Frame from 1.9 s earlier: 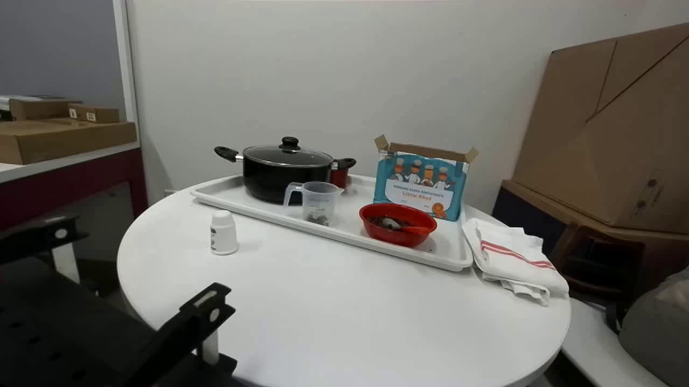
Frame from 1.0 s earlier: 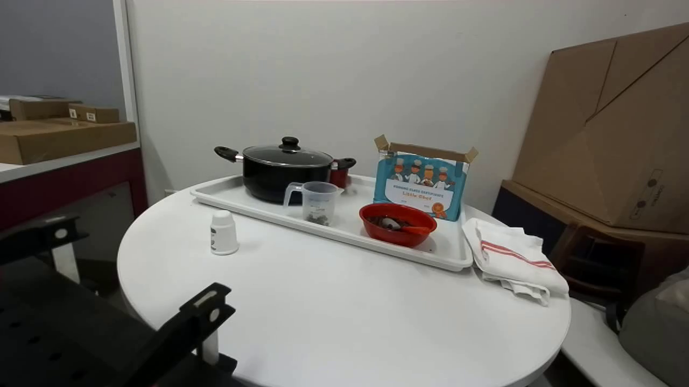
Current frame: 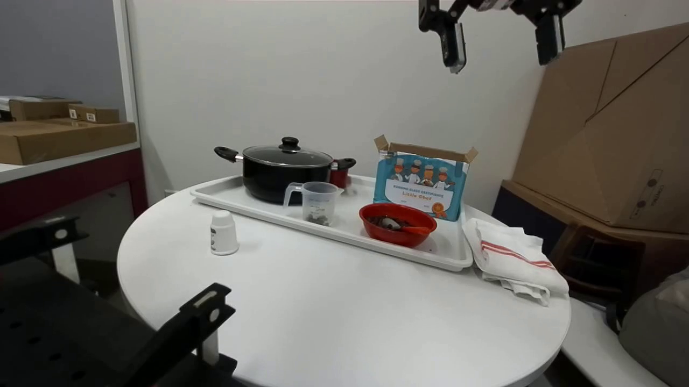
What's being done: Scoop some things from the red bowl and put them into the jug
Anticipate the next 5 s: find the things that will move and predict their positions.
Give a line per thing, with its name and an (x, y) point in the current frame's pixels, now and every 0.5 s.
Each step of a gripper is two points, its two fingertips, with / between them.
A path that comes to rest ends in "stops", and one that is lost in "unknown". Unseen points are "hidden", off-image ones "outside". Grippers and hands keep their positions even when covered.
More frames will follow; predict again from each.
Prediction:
metal spoon with red handle: (404, 227) (404, 227) (404, 227) (404, 227) (404, 227) (404, 227) (411, 228) (429, 227) (448, 226) (451, 222) (452, 217)
gripper: (549, 63)/(464, 72) (524, 142)/(464, 150) (491, 179)/(445, 187) (470, 214)/(428, 222) (461, 222)/(419, 230) (450, 230)/(422, 235) (435, 235)/(426, 237) (440, 230)/(431, 232) (490, 224)/(483, 228) (498, 203)/(492, 208) (496, 185)/(491, 190)

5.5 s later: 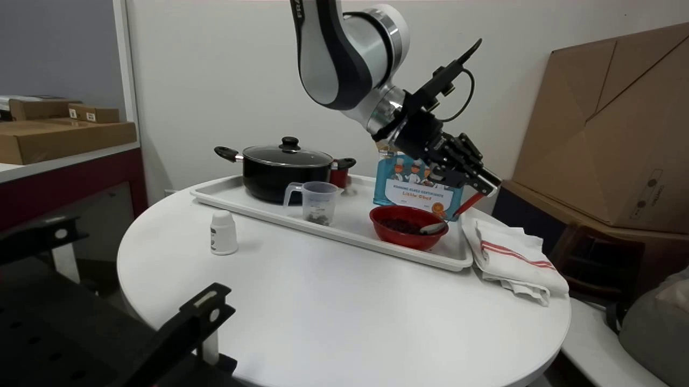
metal spoon with red handle: (453, 213) (439, 219) (424, 225) (414, 228) (413, 224) (412, 219) (407, 201) (395, 172) (376, 161) (356, 162) (347, 168)
gripper: (494, 186)/(491, 192) (472, 202)/(470, 208) (453, 222)/(447, 228) (451, 238)/(442, 243) (448, 242)/(437, 245) (441, 230)/(429, 231) (436, 208)/(424, 209) (425, 175)/(414, 176) (405, 160)/(395, 162) (384, 159)/(374, 162) (371, 161)/(361, 164)

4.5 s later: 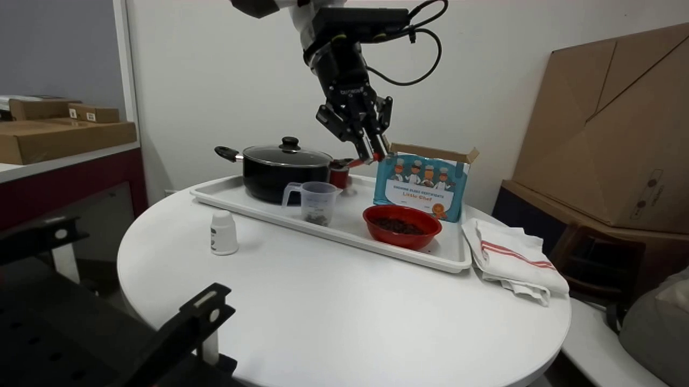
metal spoon with red handle: (354, 162) (346, 169) (338, 175) (334, 177) (342, 171) (346, 165) (347, 161) (345, 159) (343, 157) (345, 152) (346, 147)
gripper: (383, 159)/(373, 162) (370, 161)/(360, 164) (366, 168)/(356, 171) (360, 169)/(350, 172) (366, 160)/(357, 163) (371, 146)/(361, 149) (369, 145)/(360, 148) (370, 138)/(361, 142) (364, 136)/(355, 139) (363, 129)/(354, 132) (368, 119)/(359, 122)

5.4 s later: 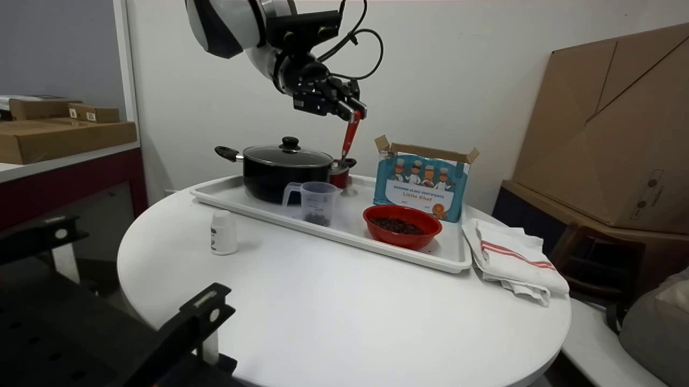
metal spoon with red handle: (348, 143) (347, 137) (346, 131) (353, 125) (393, 126) (436, 148) (451, 187) (427, 200) (427, 221) (423, 230) (414, 228)
gripper: (366, 114)/(357, 117) (365, 103)/(356, 106) (361, 95)/(352, 98) (365, 94)/(356, 97) (410, 94)/(400, 98) (487, 128)/(474, 132) (487, 174)/(474, 177) (457, 194)/(445, 196) (459, 219)/(448, 221) (452, 234)/(441, 236) (443, 231)/(433, 232)

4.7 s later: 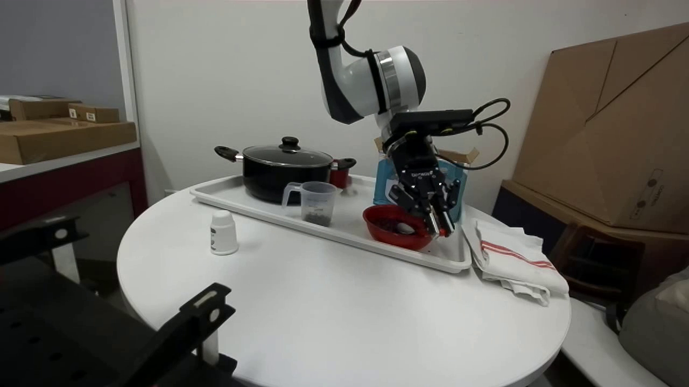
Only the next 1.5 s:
gripper: (449, 235)/(439, 236) (440, 227)/(430, 228) (443, 217)/(410, 222) (447, 185)/(402, 190)

